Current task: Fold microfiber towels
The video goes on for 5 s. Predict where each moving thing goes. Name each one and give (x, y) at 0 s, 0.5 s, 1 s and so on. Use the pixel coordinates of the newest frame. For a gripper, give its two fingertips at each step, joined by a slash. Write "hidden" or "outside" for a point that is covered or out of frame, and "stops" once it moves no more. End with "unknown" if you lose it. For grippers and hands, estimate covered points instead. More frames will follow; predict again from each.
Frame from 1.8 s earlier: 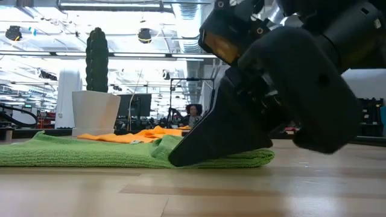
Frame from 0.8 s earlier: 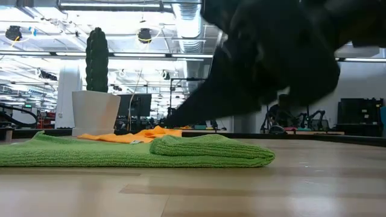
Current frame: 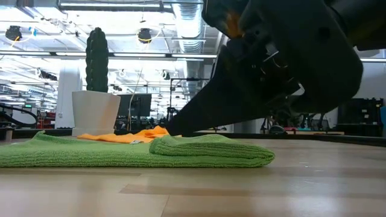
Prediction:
green microfiber towel: (131, 153) (131, 153) (130, 153) (129, 153) (128, 153) (129, 149) (139, 138) (172, 128) (193, 131) (198, 139) (200, 141)
robot's left gripper: outside outside outside outside outside (16, 123)/(16, 123) (99, 82)/(99, 82) (174, 63)/(174, 63) (218, 66)/(218, 66) (231, 106)/(231, 106) (207, 73)/(210, 62)
robot's right gripper: (169, 130)/(172, 128) (146, 98)/(151, 98) outside (164, 60)/(169, 61) (161, 141)/(166, 136) (163, 161)/(167, 155) (163, 161)/(167, 155) (202, 70)/(204, 69) (222, 45)/(222, 46) (228, 50)/(228, 51) (237, 62)/(236, 62)

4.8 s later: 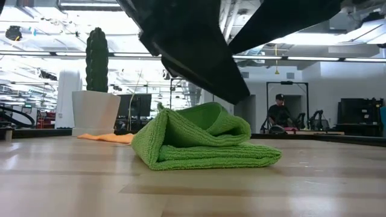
green microfiber towel: (200, 141) (201, 142) (202, 143) (203, 144) (202, 146) (198, 150) (191, 152) stops
robot's left gripper: (238, 100)/(242, 98) (154, 38)/(150, 25) (154, 110)/(155, 109) (137, 167)/(136, 171) (166, 66)/(167, 66) (153, 143)/(153, 144) (163, 133)/(163, 134) (162, 134)/(162, 135) (158, 43)/(158, 42) (107, 95)/(107, 95) (126, 111)/(126, 111)
robot's right gripper: (231, 50)/(230, 51) (218, 90)/(218, 88) (207, 94)/(208, 93) (232, 124)/(232, 120) (242, 127)/(242, 122) (239, 126)/(239, 121) (194, 71)/(198, 72) (166, 76)/(172, 78) (156, 82)/(163, 84) (135, 116)/(142, 114) (147, 137)/(154, 133)

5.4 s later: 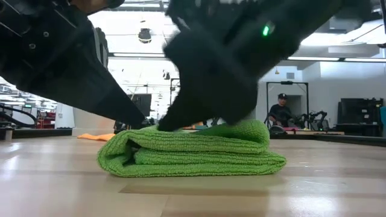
green microfiber towel: (192, 152) (191, 152) (192, 152) (193, 152) (195, 153) (197, 153) (202, 153) (209, 154) (215, 154) (218, 155) (220, 155)
robot's left gripper: (140, 123)/(140, 123) (139, 155)/(139, 155) (137, 159)/(137, 159) (139, 157)/(139, 157) (138, 160)/(138, 160) (171, 67)/(171, 67) (149, 128)/(149, 128) (151, 138)/(151, 138) (152, 137)/(152, 137) stops
robot's right gripper: (163, 133)/(169, 128) (159, 140)/(166, 135) (195, 127)/(199, 121) (167, 111)/(173, 107) (206, 135)/(210, 129) (228, 88)/(233, 85) (224, 135)/(230, 130) (245, 96)/(249, 94) (235, 95)/(252, 100) (221, 157)/(246, 156) (232, 171)/(235, 171)

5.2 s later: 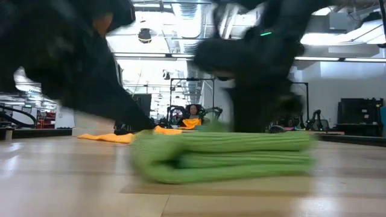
green microfiber towel: (221, 156) (315, 99) hidden hidden hidden hidden hidden hidden hidden hidden hidden
robot's left gripper: (153, 129)/(153, 129) (161, 39)/(161, 39) (163, 43)/(163, 43) (177, 44)/(177, 44) (184, 45)/(184, 45) (183, 35)/(183, 35) outside outside outside (136, 18)/(136, 18) (143, 97)/(145, 96)
robot's right gripper: (237, 162)/(238, 162) (296, 71)/(297, 72) outside outside outside outside outside outside outside outside (370, 30)/(374, 34)

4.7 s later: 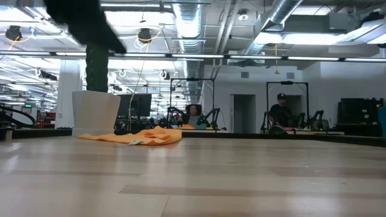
orange microfiber towel: (138, 137) (138, 137) (137, 138) (134, 142) (89, 150) (89, 150) (99, 150) (107, 147) (113, 145) (131, 103) (175, 87)
robot's left gripper: (126, 52)/(126, 50) (151, 105)/(152, 105) (154, 147)/(155, 150) (122, 173)/(122, 173) outside outside outside outside outside (35, 42)/(35, 42) (105, 32)/(105, 32)
robot's right gripper: outside (352, 35)/(356, 39) (348, 33)/(352, 37) (291, 43)/(297, 45) (166, 56)/(168, 58) (141, 139)/(143, 132) (164, 142)/(164, 138) (179, 138)/(178, 134) (191, 122)/(191, 122) (240, 62)/(240, 62) (244, 49)/(244, 49)

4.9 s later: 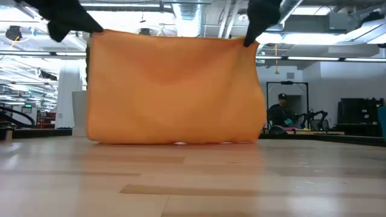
orange microfiber towel: (175, 90) (176, 76) (186, 95) (189, 112) (191, 118) (192, 125) (194, 131) (194, 136) (194, 141) stops
robot's left gripper: (101, 33)/(101, 33) (113, 12)/(113, 12) (84, 56)/(84, 56) (83, 78)/(83, 78) (102, 82)/(102, 82) (110, 101)/(110, 101) (108, 113)/(108, 113) (107, 118)/(108, 118) (107, 116)/(110, 118) (131, 118)/(132, 119) (131, 104)/(132, 105)
robot's right gripper: (245, 45)/(245, 45) (246, 46)/(246, 46) (277, 61)/(277, 61) (298, 79)/(298, 79) (282, 113)/(282, 112) (280, 117)/(280, 115) (277, 117)/(277, 117) (271, 122)/(272, 122) (268, 123)/(271, 120) (258, 115)/(261, 111) (274, 124)/(274, 119)

